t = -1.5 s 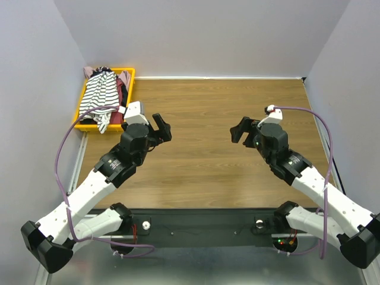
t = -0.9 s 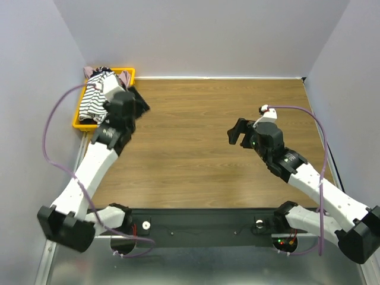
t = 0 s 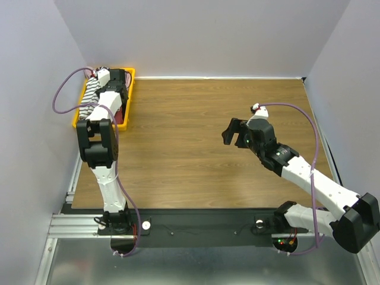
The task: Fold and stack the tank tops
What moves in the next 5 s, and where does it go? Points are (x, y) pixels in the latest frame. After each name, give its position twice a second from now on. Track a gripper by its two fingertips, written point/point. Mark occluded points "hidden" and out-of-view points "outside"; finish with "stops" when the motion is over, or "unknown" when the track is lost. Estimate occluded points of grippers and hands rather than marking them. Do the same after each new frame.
black-and-white striped tank top: (100, 98) (111, 98) (122, 98) (168, 128) (179, 133) (179, 133) (179, 133) (179, 133) (179, 133) (182, 126) (190, 112)
robot's left gripper: (108, 107)/(118, 101) (112, 102)/(112, 102) (167, 73)/(167, 73) (208, 115)/(208, 115) (194, 130)/(207, 127) (156, 153)/(161, 149) (153, 156)/(158, 152) (154, 156)/(160, 152) (157, 153)/(158, 152) (158, 127)/(158, 127) (135, 65)/(135, 65)
robot's right gripper: (222, 133)/(241, 135) (222, 132)/(241, 134) (220, 120)/(239, 123) (225, 130)/(244, 133) (225, 140)/(244, 144) (236, 142)/(247, 145) (238, 142)/(245, 144) (238, 144)/(245, 146) (240, 145)/(242, 146) (239, 121)/(239, 121) (266, 64)/(266, 64)

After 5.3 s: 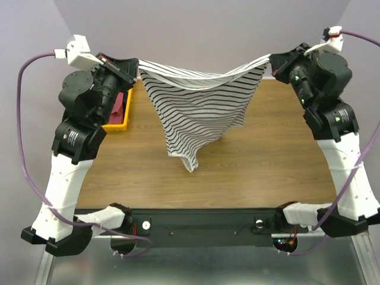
black-and-white striped tank top: (197, 105) (203, 75) (204, 77) (205, 115) (205, 135) stops
robot's left gripper: (136, 61)/(136, 61) (150, 11)/(150, 11) (144, 42)/(144, 42) (164, 158)/(164, 158) (162, 167)/(168, 163) (159, 142)/(165, 138) (165, 118)/(169, 115) (162, 120)/(166, 117) (159, 122)/(164, 119) (154, 115)/(160, 111) (153, 116)/(159, 113)
robot's right gripper: (272, 53)/(272, 53) (261, 20)/(261, 20) (274, 35)/(274, 35) (255, 153)/(255, 153) (252, 160)/(262, 168) (254, 153)/(259, 156) (249, 166)/(253, 169) (250, 164)/(254, 167) (215, 156)/(223, 157) (166, 172)/(174, 170) (163, 175)/(168, 173)

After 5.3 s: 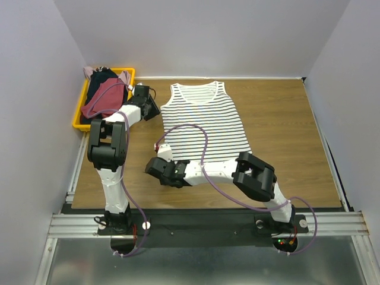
black-and-white striped tank top: (205, 136) (211, 137) (213, 137) (213, 137) (213, 137) (213, 137) (198, 139) (193, 139) (196, 138) (199, 138) (199, 138)
robot's left gripper: (153, 116)/(159, 113) (154, 124)/(159, 121) (156, 123)/(161, 120) (158, 123)/(164, 119) (159, 121)/(164, 118) (163, 119)/(163, 119) (147, 118)/(147, 118) (148, 115)/(148, 115) (168, 110)/(168, 110) (175, 109)/(175, 109) (175, 111)/(182, 107)
robot's right gripper: (164, 176)/(166, 176) (185, 185)/(185, 185) (183, 188)/(187, 186) (178, 190)/(183, 188) (182, 194)/(187, 192) (184, 193)/(185, 193) (171, 194)/(171, 194) (167, 192)/(167, 192) (190, 180)/(190, 180) (202, 182)/(202, 182) (199, 178)/(209, 178)

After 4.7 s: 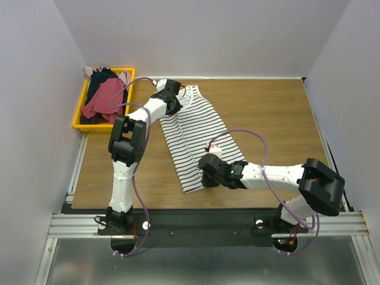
black-and-white striped tank top: (199, 138) (199, 138) (195, 140) (187, 145) stops
robot's left gripper: (176, 110)/(176, 110) (176, 107)/(181, 104) (176, 110)/(180, 108) (166, 108)/(171, 105) (179, 110)/(184, 108) (197, 165)/(203, 165) (210, 181)/(217, 182) (215, 187)/(223, 189) (217, 189)/(226, 192) (218, 191)/(218, 191) (206, 192)/(206, 192)
robot's right gripper: (203, 182)/(203, 182) (199, 173)/(208, 172) (192, 179)/(200, 177) (164, 186)/(177, 182) (218, 118)/(228, 122) (210, 110)/(219, 113) (202, 97)/(210, 99) (203, 97)/(205, 97) (204, 97)/(205, 97) (207, 96)/(207, 96) (220, 97)/(220, 97)

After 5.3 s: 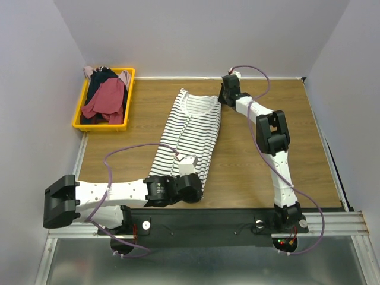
robot's left gripper: (202, 193)/(202, 193) (194, 189)/(194, 189) (182, 180)/(182, 180) (177, 181)/(177, 181) stops
robot's right gripper: (221, 97)/(223, 97) (225, 103)/(234, 105) (223, 121)/(230, 123) (216, 120)/(223, 123) (212, 121)/(220, 126) (212, 124)/(219, 132) (213, 127)/(218, 138) (216, 129)/(216, 142) (218, 127)/(216, 139) (221, 124)/(218, 137) (223, 119)/(220, 130)

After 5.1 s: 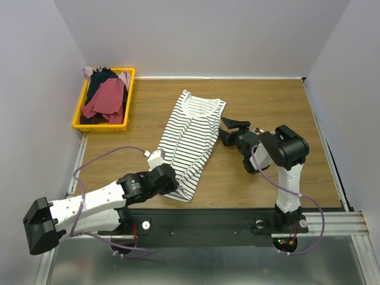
black-and-white striped tank top: (187, 144) (187, 145) (188, 145) (188, 145) (188, 145) (188, 145) (192, 146) (198, 147) (200, 145) (198, 142) (197, 141)
robot's left gripper: (178, 183)/(178, 183) (179, 184)/(179, 184) (184, 186)/(184, 186) (187, 187)/(187, 187) (188, 187)/(188, 187) (188, 187)/(188, 187) (197, 193)/(197, 193) (214, 202)/(214, 202) (206, 194)/(206, 194) (194, 187)/(194, 187) (187, 184)/(187, 184)
robot's right gripper: (223, 118)/(220, 129) (219, 126)/(219, 126) (223, 120)/(227, 124) (231, 129)/(236, 133) (227, 127)/(232, 131) (224, 125)/(228, 129) (230, 128)/(230, 128) (242, 129)/(243, 129) (241, 116)/(241, 116) (224, 109)/(225, 109) (214, 107)/(215, 108)

